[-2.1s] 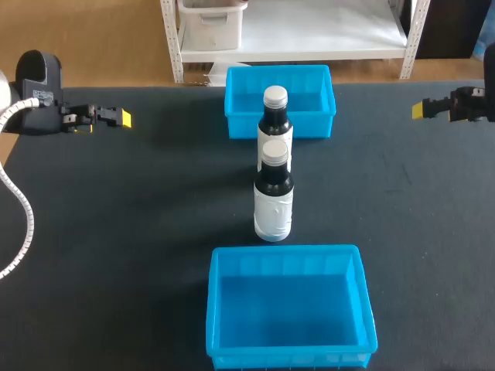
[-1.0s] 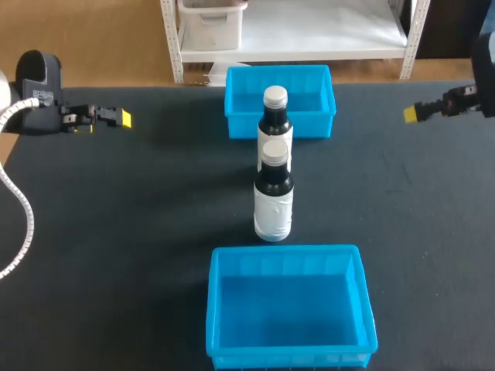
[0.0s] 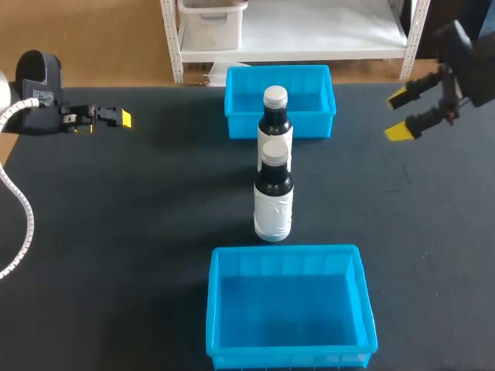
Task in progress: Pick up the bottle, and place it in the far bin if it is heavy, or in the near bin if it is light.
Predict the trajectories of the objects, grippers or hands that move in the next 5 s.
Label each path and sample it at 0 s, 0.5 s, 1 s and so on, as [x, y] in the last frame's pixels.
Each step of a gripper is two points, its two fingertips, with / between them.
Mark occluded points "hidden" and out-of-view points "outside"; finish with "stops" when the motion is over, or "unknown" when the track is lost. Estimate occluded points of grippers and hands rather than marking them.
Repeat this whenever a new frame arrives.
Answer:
dark bottle with white label and cap: [274, 194] [274, 194] [274, 194] [274, 194] [274, 194] [274, 194] [274, 194] [280, 191] [319, 170] [347, 156] [323, 183]
robot's right gripper: [386, 136]/[387, 107] [328, 174]/[326, 138] [298, 186]/[296, 151] [274, 190]/[271, 156] [270, 192]/[269, 159] [270, 191]/[268, 159] [268, 185]/[266, 160] [270, 177]/[269, 161] [311, 153]/[312, 138] [345, 132]/[347, 115] [332, 158]/[325, 138]

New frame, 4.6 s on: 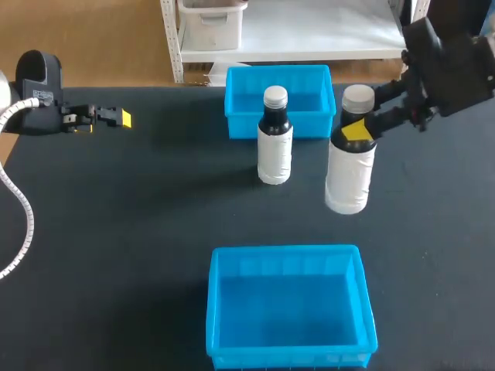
dark bottle with white label and cap: [352, 153] [315, 191] [278, 229] [261, 250] [256, 258] [256, 265] stops
robot's right gripper: [345, 133]/[346, 116] [324, 167]/[315, 147] [273, 212]/[261, 191] [253, 240]/[238, 220] [251, 247]/[235, 229] [255, 255]/[237, 234] [280, 241]/[255, 205] [338, 157]/[331, 125] [314, 125]/[312, 95] [285, 127]/[280, 101] [270, 130]/[265, 105]

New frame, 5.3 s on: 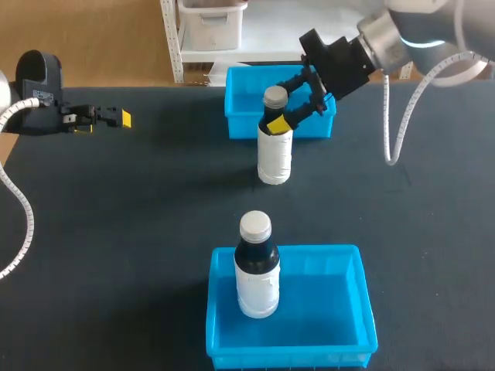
dark bottle with white label and cap: [275, 138] [275, 138] [275, 141] [296, 133] [340, 118] [383, 87] [374, 55] [328, 45] [288, 53] [271, 63] [260, 69]
robot's right gripper: [270, 129]/[265, 106] [271, 127]/[268, 109] [269, 123]/[267, 111] [289, 111]/[288, 100] [335, 98]/[334, 87] [384, 71]/[388, 60] [377, 27]/[382, 14] [320, 18]/[323, 6] [281, 31]/[283, 20] [264, 44]/[266, 33] [252, 51]/[255, 39]

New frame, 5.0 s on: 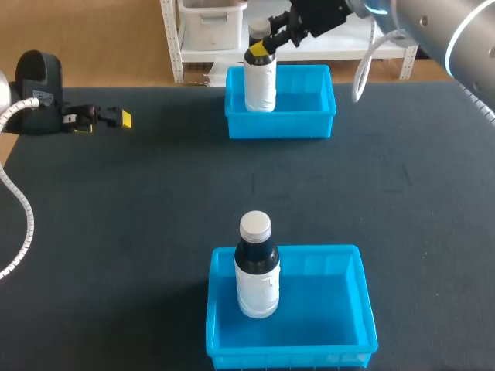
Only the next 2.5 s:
dark bottle with white label and cap: [260, 69] [257, 73] [257, 77] stops
robot's right gripper: [252, 51]/[255, 39] [248, 55]/[250, 43] [248, 61]/[251, 48] [248, 66]/[254, 47] [273, 65]/[282, 42] [322, 51]/[334, 37]

